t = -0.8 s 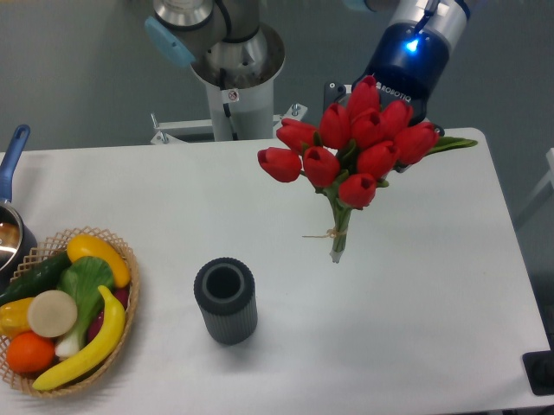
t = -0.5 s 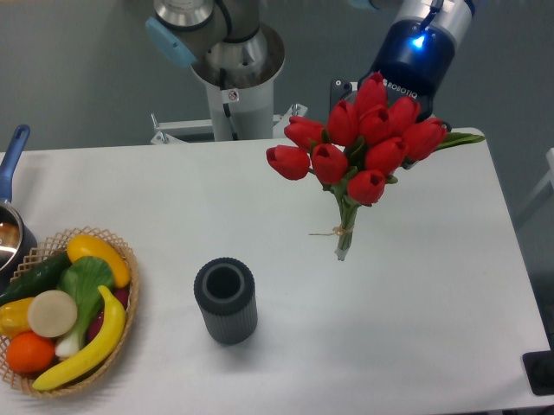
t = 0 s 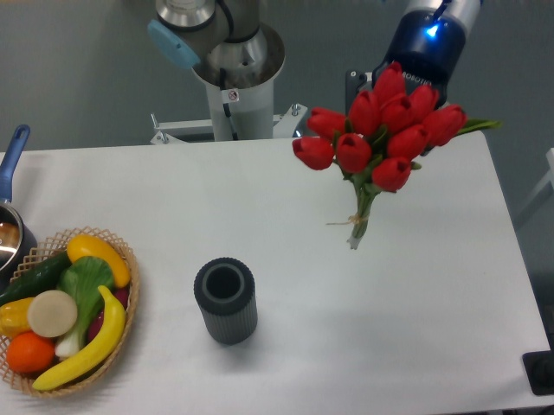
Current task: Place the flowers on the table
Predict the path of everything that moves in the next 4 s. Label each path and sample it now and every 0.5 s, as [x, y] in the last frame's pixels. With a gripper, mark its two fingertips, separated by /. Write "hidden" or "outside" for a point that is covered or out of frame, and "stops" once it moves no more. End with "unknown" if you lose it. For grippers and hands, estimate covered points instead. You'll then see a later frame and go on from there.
red tulip bouquet: [383, 138] [402, 123] [390, 160] [381, 194] [375, 224] [366, 252] [360, 265] [361, 274] [361, 283]
gripper: [390, 180]/[357, 167] [418, 151]/[384, 147] [416, 167]/[389, 166] [403, 192]/[379, 188] [398, 216]/[377, 210] [387, 246]/[367, 238] [380, 259]/[361, 250] [390, 266]/[351, 247] [414, 245]/[370, 226]

